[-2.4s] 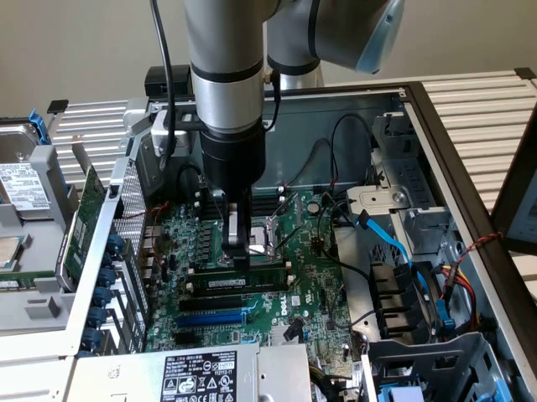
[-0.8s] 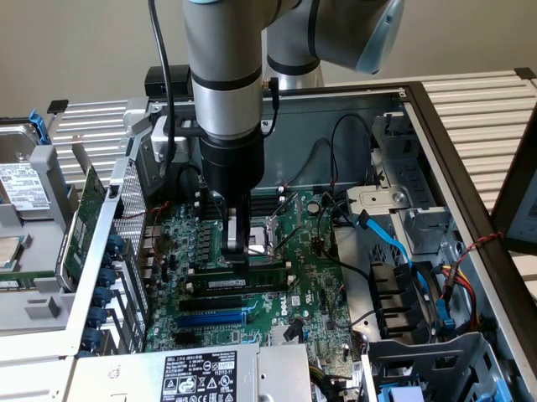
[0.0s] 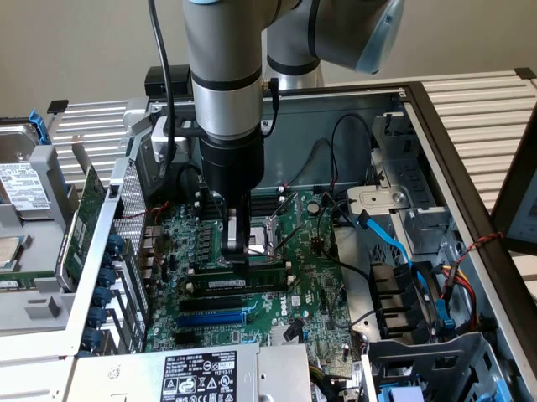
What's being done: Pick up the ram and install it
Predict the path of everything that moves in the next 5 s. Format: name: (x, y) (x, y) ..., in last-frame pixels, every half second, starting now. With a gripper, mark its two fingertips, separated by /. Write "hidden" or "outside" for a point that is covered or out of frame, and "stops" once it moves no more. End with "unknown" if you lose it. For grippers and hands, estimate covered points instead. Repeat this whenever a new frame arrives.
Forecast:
black robot gripper: (241, 273)/(241, 269) (241, 274)/(241, 269) (241, 274)/(241, 270) (241, 274)/(241, 270) (241, 275)/(241, 271) (241, 276)/(241, 271) (241, 276)/(241, 272) (241, 274)/(241, 270) (240, 268)/(240, 264) (239, 262)/(239, 258) (239, 259)/(239, 255)

